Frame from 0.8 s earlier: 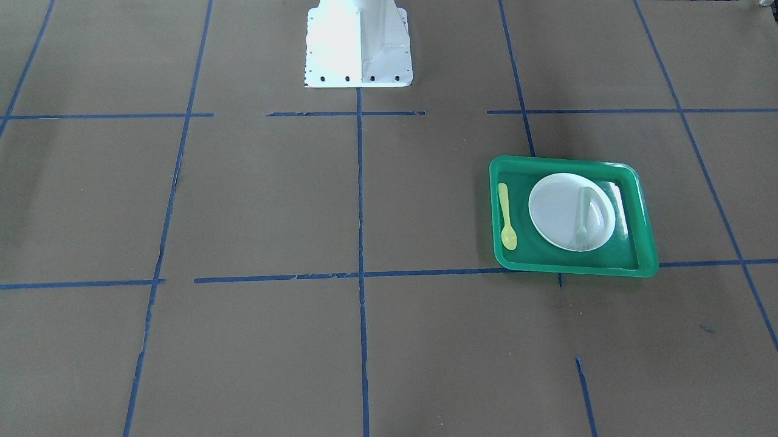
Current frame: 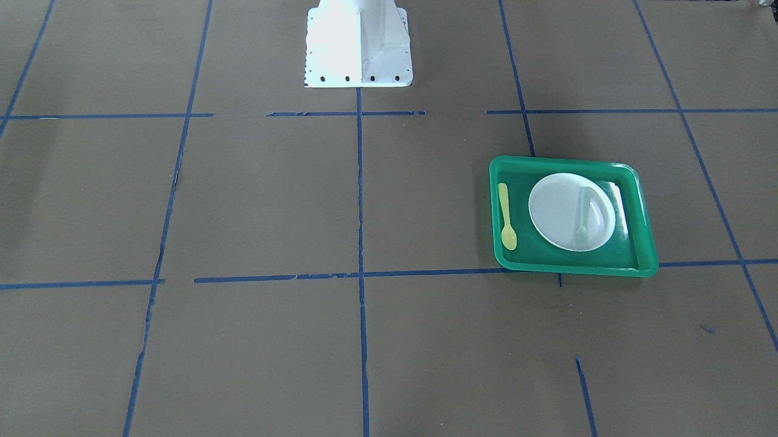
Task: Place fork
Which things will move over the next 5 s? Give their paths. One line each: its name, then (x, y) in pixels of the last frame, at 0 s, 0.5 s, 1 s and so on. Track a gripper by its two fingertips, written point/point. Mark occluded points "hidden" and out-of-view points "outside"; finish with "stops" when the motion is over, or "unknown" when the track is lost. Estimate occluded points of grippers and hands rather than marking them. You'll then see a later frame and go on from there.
pale translucent plastic fork: (583, 217) (583, 217) (583, 217) (583, 217) (583, 217) (578, 218) (572, 218) (578, 216) (589, 212) (600, 208) (603, 214)
white round plate: (571, 211) (571, 211) (571, 211) (571, 211) (571, 211) (566, 211) (560, 211) (556, 211) stops
robot's left gripper: outside (727, 167)/(682, 168) (666, 189)/(623, 187) (627, 208)/(586, 205) (604, 217)/(566, 214) (595, 218)/(559, 215) (586, 220)/(564, 217) (578, 218)/(568, 217) (576, 215)/(572, 214) (590, 205)/(587, 204) (614, 212)/(610, 211)

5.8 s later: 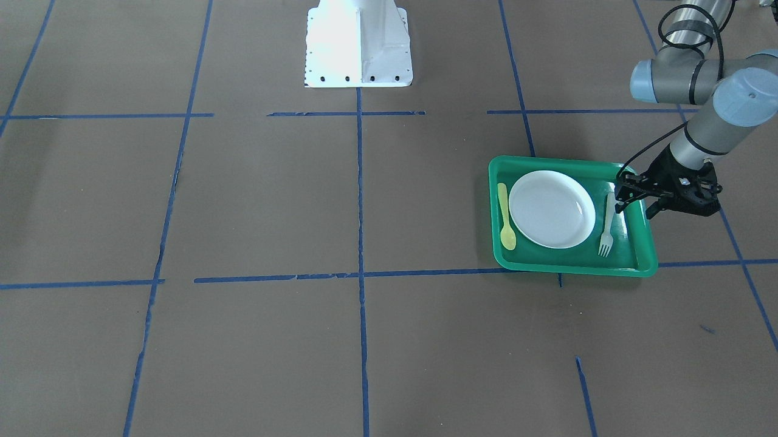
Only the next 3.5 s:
robot's left gripper: (643, 218)/(619, 213) (715, 218)/(669, 203) outside outside outside stops

